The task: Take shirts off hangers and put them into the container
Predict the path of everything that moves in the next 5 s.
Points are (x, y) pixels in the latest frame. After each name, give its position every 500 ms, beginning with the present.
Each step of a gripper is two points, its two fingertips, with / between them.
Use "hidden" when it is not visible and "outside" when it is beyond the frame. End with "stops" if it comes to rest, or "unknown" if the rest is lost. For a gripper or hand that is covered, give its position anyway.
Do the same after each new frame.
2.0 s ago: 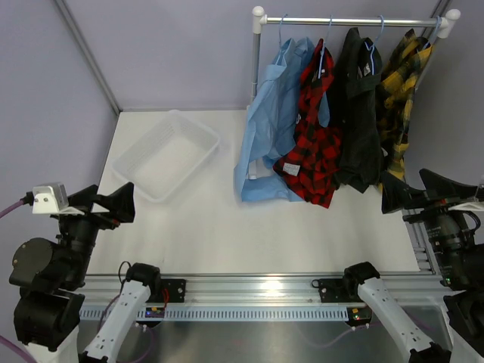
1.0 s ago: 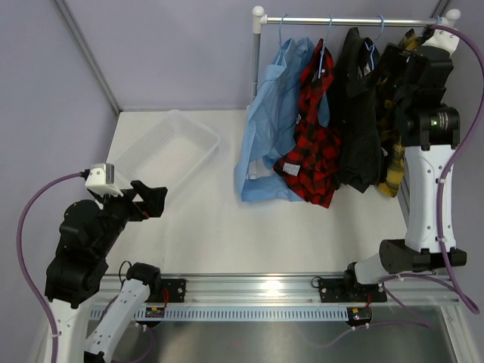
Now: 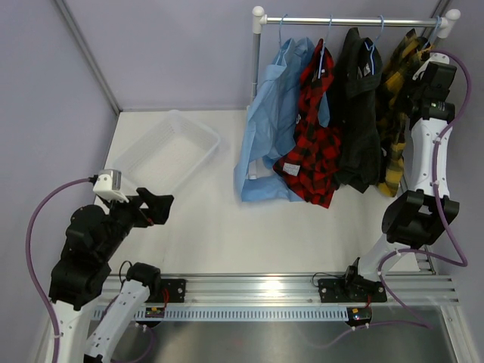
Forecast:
yellow plaid shirt: (397, 108) (399, 106) (402, 121) (390, 143) (365, 122) (312, 154) (270, 164) (247, 191) (244, 198) stops
blue wire hanger: (420, 54) (426, 51) (434, 72) (418, 101) (387, 76) (342, 145) (274, 111) (227, 137) (218, 142) stops
light blue shirt: (274, 125) (274, 125) (272, 125) (266, 126) (261, 126) stops
robot's left gripper: (146, 196)/(172, 195) (148, 197)/(175, 196) (151, 192)/(178, 191) (157, 181)/(184, 180) (158, 175)/(186, 173) (152, 166)/(180, 165) (134, 169)/(165, 171) (146, 144)/(175, 145) (198, 119)/(224, 125) (211, 113)/(237, 119) (227, 114)/(233, 115)
robot's right gripper: (398, 100)/(402, 101) (410, 88)/(410, 88) (408, 117)/(408, 117) (389, 144)/(389, 144) (370, 127)/(370, 127) (347, 173)/(347, 173) (294, 143)/(294, 143) (253, 166)/(253, 166) (239, 173)/(239, 173) (237, 175)/(237, 175) (236, 177)/(236, 177)

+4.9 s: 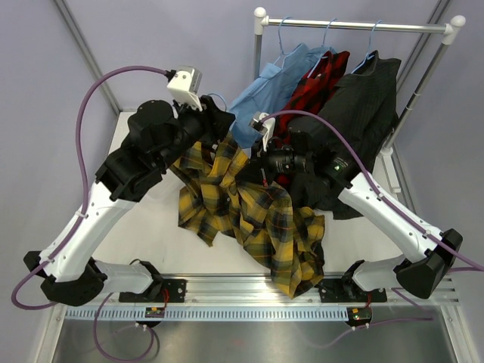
yellow plaid shirt: (244, 201) (246, 201) (248, 198) (248, 198) (248, 198) (249, 200) (244, 200) (239, 197) (238, 210) (239, 214) (239, 215)
blue wire hanger: (217, 144) (214, 145) (213, 144) (213, 144) (212, 144) (208, 153) (203, 153) (197, 150) (206, 142) (197, 145) (211, 155)
robot's left gripper: (225, 113)/(234, 115) (221, 116)/(221, 116) (221, 107)/(221, 107) (220, 106)/(221, 106) (217, 108)/(217, 108) (205, 121)/(206, 121) (194, 120)/(194, 120) (176, 110)/(176, 110) (192, 101)/(192, 101) (184, 104)/(184, 105) (204, 107)/(204, 107)
robot's right gripper: (236, 177)/(236, 177) (236, 177)/(247, 161) (238, 156)/(263, 139) (214, 170)/(239, 158) (235, 157)/(235, 157) (279, 145)/(279, 145) (285, 158)/(285, 158) (284, 167)/(284, 167) (239, 177)/(239, 177) (252, 186)/(254, 185) (268, 168)/(292, 149)

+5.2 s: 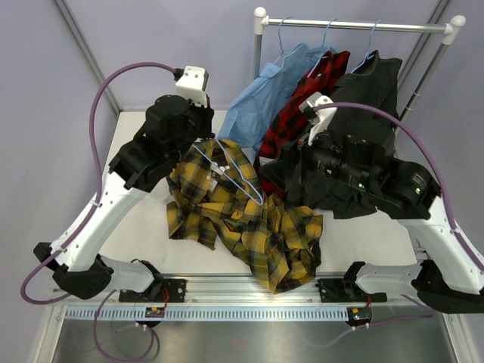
blue wire hanger: (217, 159) (220, 159) (224, 159) (241, 152) (287, 135) (354, 120) (384, 123) (385, 113) (387, 99) (375, 97) (378, 88)
robot's left gripper: (212, 110)/(212, 110) (214, 107)/(215, 107) (214, 106)/(214, 106) (202, 104)/(225, 107) (176, 116)/(211, 121) (174, 126)/(208, 130) (183, 161)/(214, 166) (187, 161)/(218, 167) (188, 161)/(218, 166) (184, 162)/(214, 166) (184, 163)/(215, 168)
robot's right gripper: (260, 168)/(283, 148) (236, 176)/(252, 164) (237, 172)/(243, 167) (246, 168)/(246, 168) (311, 154)/(311, 154) (356, 158)/(356, 158) (390, 169)/(390, 169) (395, 151)/(395, 151) (384, 140)/(384, 140) (367, 138)/(367, 138) (371, 123)/(371, 123)

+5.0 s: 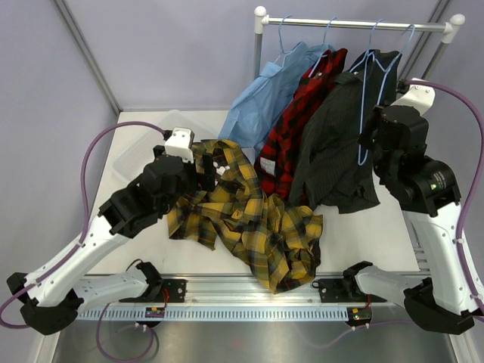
yellow plaid shirt: (239, 216) (239, 216) (239, 216) (239, 216) (239, 216) (239, 216) (239, 216) (239, 216) (238, 214) (222, 197) (207, 180)
blue wire hanger: (378, 87) (404, 91) (410, 92) (383, 87) (404, 67) (403, 66) (403, 74) (412, 62) (412, 68) stops
robot's left gripper: (184, 163)/(215, 168) (185, 164)/(216, 169) (191, 164)/(221, 171) (187, 164)/(217, 170) (185, 168)/(215, 174) (185, 175)/(215, 180) (187, 176)/(217, 182) (214, 188)/(240, 196) (249, 217)/(274, 227) (250, 227)/(250, 227) (207, 151)/(207, 151)
robot's right gripper: (372, 122)/(372, 122) (389, 128)/(389, 128) (409, 136)/(409, 136) (377, 119)/(377, 119) (401, 88)/(401, 88) (397, 86)/(397, 86) (395, 110)/(396, 111) (384, 112)/(413, 124) (383, 129)/(413, 141) (376, 133)/(405, 144) (368, 132)/(398, 141)

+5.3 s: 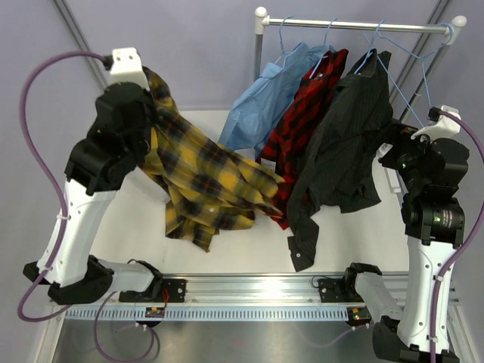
yellow plaid shirt: (198, 171) (194, 179) (190, 187) (187, 192) (186, 190) (184, 184) (181, 174) (175, 159) (171, 153) stops
robot's left gripper: (143, 98)/(143, 98) (151, 111)/(151, 111) (163, 154)/(180, 151) (135, 139)/(163, 126) (173, 234)/(196, 221) (193, 221)/(201, 216) (183, 175)/(183, 175) (156, 138)/(156, 138) (160, 152)/(160, 152) (136, 133)/(159, 120) (183, 144)/(208, 134)
robot's right gripper: (365, 133)/(395, 141) (359, 140)/(387, 147) (357, 145)/(386, 152) (352, 148)/(380, 153) (343, 152)/(370, 156) (340, 155)/(367, 158) (340, 155)/(367, 158) (342, 156)/(369, 160) stops

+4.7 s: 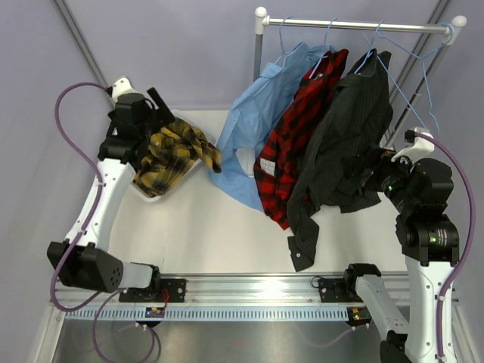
light blue shirt: (259, 127) (259, 127) (259, 127) (259, 127) (259, 127) (259, 127) (259, 127) (259, 127) (260, 132) (263, 140) (265, 141)
blue wire hanger: (284, 59) (284, 59) (284, 59) (284, 59) (284, 59) (284, 59) (284, 59) (284, 59) (289, 59) (298, 59) (300, 58)
robot's left gripper: (142, 125)/(167, 111) (191, 150)/(211, 142) (170, 145)/(170, 145) (163, 166)/(169, 163) (142, 136)/(167, 126) (153, 137)/(180, 131) (145, 160)/(173, 154) (149, 170)/(176, 164) stops
robot's right gripper: (343, 159)/(370, 163) (343, 159)/(370, 163) (343, 160)/(371, 163) (342, 155)/(370, 158) (345, 153)/(374, 155) (321, 118)/(349, 115) (246, 79)/(275, 83) (248, 77)/(275, 85) (258, 93)/(274, 96) (284, 87)/(294, 90) (287, 96)/(287, 96)

